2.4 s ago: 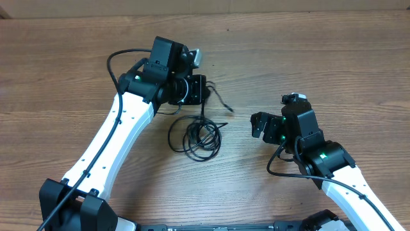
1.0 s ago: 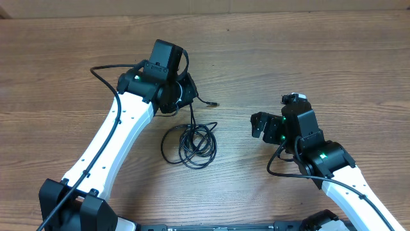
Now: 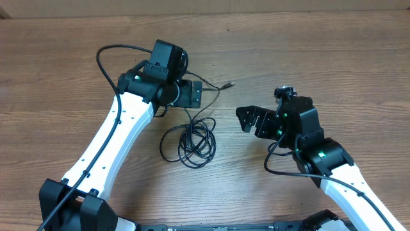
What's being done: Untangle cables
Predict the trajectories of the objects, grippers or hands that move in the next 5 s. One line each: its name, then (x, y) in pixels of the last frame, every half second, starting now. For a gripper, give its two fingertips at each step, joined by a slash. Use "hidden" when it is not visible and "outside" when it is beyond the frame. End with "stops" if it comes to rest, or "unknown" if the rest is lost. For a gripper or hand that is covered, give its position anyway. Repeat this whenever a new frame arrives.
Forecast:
short thin black cable: (199, 122) (199, 122) (199, 122) (202, 116) (205, 110) (208, 105) (212, 100) (213, 100) (215, 99) (227, 96) (238, 92)
long black cable: (197, 132) (197, 132) (197, 132) (201, 125) (204, 118) (208, 112) (216, 109) (217, 109) (219, 108) (231, 106) (244, 103)
black cable with silver plug: (188, 144) (188, 144) (188, 144) (193, 139) (197, 134) (203, 129) (215, 128) (216, 128) (219, 128) (235, 124) (252, 120)
robot's left gripper: (166, 94)/(198, 96) (156, 102)/(185, 96) (147, 103)/(178, 92) stops
robot's right gripper: (238, 112)/(263, 117) (215, 140)/(235, 140) (203, 152)/(219, 141) (203, 144)/(217, 135) (211, 138)/(212, 138) (227, 108)/(227, 108) (231, 109)/(231, 109) (231, 109)/(231, 109) (233, 112)/(233, 112) (282, 96)/(282, 96) (278, 85)/(281, 86)

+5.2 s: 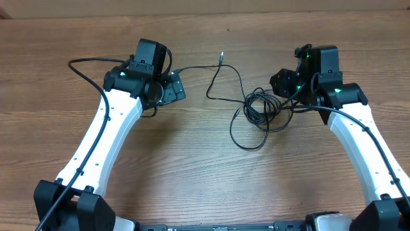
short thin black cable: (243, 91) (243, 91) (243, 91) (243, 91) (243, 91) (242, 90) (224, 87) (204, 84) (202, 87) (202, 89) (194, 91)
long black cable: (249, 101) (249, 101) (249, 101) (249, 101) (249, 101) (250, 99) (232, 94) (213, 89) (209, 89) (211, 91) (209, 97)
black cable with silver plug: (258, 119) (258, 119) (258, 119) (258, 119) (258, 119) (258, 118) (239, 109) (219, 101) (218, 100) (218, 100) (220, 106)
robot's left gripper: (147, 103)/(178, 92) (133, 96)/(166, 86) (142, 86)/(173, 74) (227, 99)/(252, 98) (248, 105)/(262, 103) (241, 106)/(256, 103) (248, 101)/(248, 101) (193, 79)/(194, 79) (193, 81)/(193, 81) (203, 79)/(203, 79) (192, 68)/(192, 68)
robot's right gripper: (272, 81)/(285, 85) (260, 98)/(283, 105) (271, 82)/(302, 91) (306, 70)/(335, 92) (335, 76)/(360, 104) (334, 78)/(359, 106) (325, 85)/(350, 112) (271, 89)/(297, 108) (216, 98)/(231, 110) (217, 99)/(221, 104) (232, 109)/(232, 109)

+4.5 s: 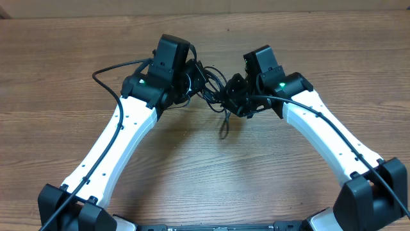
short thin black cable: (202, 89) (194, 91) (206, 98) (199, 93) (208, 101) (213, 101) (211, 99) (205, 93) (201, 85) (197, 77) (198, 71)
long black cable: (211, 91) (209, 97) (221, 113) (211, 110) (217, 117) (217, 117) (216, 117) (211, 114) (207, 112) (203, 110) (205, 103)
black cable with silver plug: (218, 100) (220, 106) (249, 112) (232, 103) (238, 117) (238, 117) (237, 116) (231, 111) (228, 103) (225, 96) (225, 85)
robot's left gripper: (203, 79)/(203, 79) (192, 68)/(192, 68) (182, 93)/(183, 93) (171, 86)/(189, 81) (182, 92)/(196, 87) (205, 105)/(215, 98) (209, 94)/(209, 94) (205, 64)/(205, 64) (201, 49)/(201, 49) (201, 37)/(201, 37) (183, 43)/(183, 43)
robot's right gripper: (217, 99)/(221, 104) (232, 109)/(232, 109) (255, 93)/(255, 93) (225, 88)/(227, 89) (253, 75)/(272, 83) (270, 80)/(291, 96) (271, 80)/(293, 96) (255, 83)/(278, 97) (226, 89)/(253, 100) (229, 102)/(242, 104) (251, 45)/(251, 45)

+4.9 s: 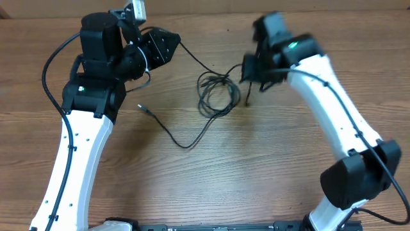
short thin black cable: (194, 71) (213, 73) (217, 85) (218, 94) (221, 101) (223, 105) (222, 105) (220, 103) (215, 98) (210, 98) (207, 96)
long black cable: (201, 108) (222, 84) (225, 96) (224, 107) (227, 114) (229, 117) (228, 117) (225, 114) (218, 107) (209, 106) (204, 103)
black cable with silver plug: (223, 90) (235, 64) (239, 75) (241, 94) (245, 112) (247, 124) (246, 124) (241, 119) (233, 106) (222, 107) (215, 104)
robot's left gripper: (179, 40)/(179, 40) (199, 71)/(218, 63) (199, 64)/(216, 57) (185, 71)/(205, 63) (181, 72)/(205, 62) (179, 74)/(205, 63) (181, 75)/(202, 67) (186, 80)/(204, 73) (204, 82)/(224, 83) (201, 81)/(219, 83) (199, 70)/(217, 71)
robot's right gripper: (249, 70)/(249, 70) (245, 23)/(245, 23) (241, 34)/(241, 34) (248, 81)/(249, 81) (234, 117)/(249, 119) (256, 107)/(274, 105) (261, 111)/(265, 111) (262, 117)/(262, 117) (233, 83)/(233, 83) (222, 81)/(222, 81) (218, 83)/(218, 83)

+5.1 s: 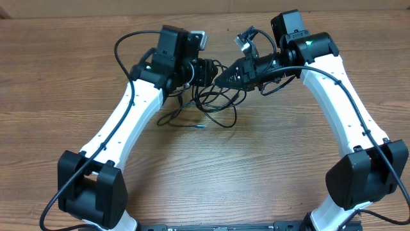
short thin black cable: (206, 96) (195, 90) (195, 89) (204, 86) (222, 83) (231, 81) (237, 74) (251, 51) (264, 67) (275, 67) (287, 66)
long black cable: (203, 103) (198, 101) (197, 99) (200, 97) (210, 102) (214, 104) stops
black cable with silver plug: (214, 104) (209, 95) (209, 89) (215, 79) (232, 91) (236, 98) (237, 98) stops
robot's left gripper: (205, 69)/(217, 71) (196, 57)/(197, 57) (191, 58)/(191, 58) (207, 26)/(207, 26) (207, 28)/(207, 27) (205, 32)/(207, 31) (187, 56)/(199, 48) (195, 61)/(215, 55) (202, 60)/(220, 62) (248, 70)/(265, 88) (274, 76)/(292, 102)
robot's right gripper: (217, 83)/(217, 83) (226, 89)/(230, 91) (218, 84)/(239, 86) (207, 83)/(230, 88) (244, 90)/(269, 99) (247, 95)/(271, 103) (229, 85)/(250, 89) (229, 35)/(251, 40) (241, 23)/(267, 30) (258, 21)/(284, 37) (260, 22)/(286, 40)

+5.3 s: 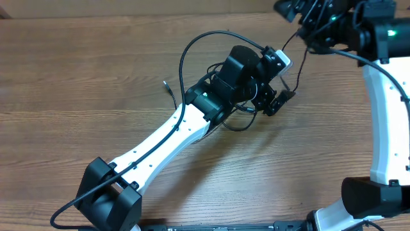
short thin black cable: (293, 66) (297, 69) (298, 66) (299, 64) (300, 63) (300, 62) (296, 59) (295, 53) (238, 42) (102, 51) (52, 72)
robot's left gripper: (270, 67)/(293, 93) (241, 62)/(274, 65) (252, 86)/(276, 68) (266, 83)/(300, 89) (274, 68)/(307, 75) (285, 69)/(315, 81) (287, 80)/(287, 80) (265, 69)/(265, 69) outside outside outside
robot's right gripper: (278, 7)/(298, 30) outside/(291, 31) outside/(292, 26) outside/(295, 8) outside/(294, 14) outside/(295, 13) outside/(307, 23) (304, 47)/(331, 69) (286, 80)/(317, 96) (263, 95)/(294, 107) (259, 94)/(289, 106)

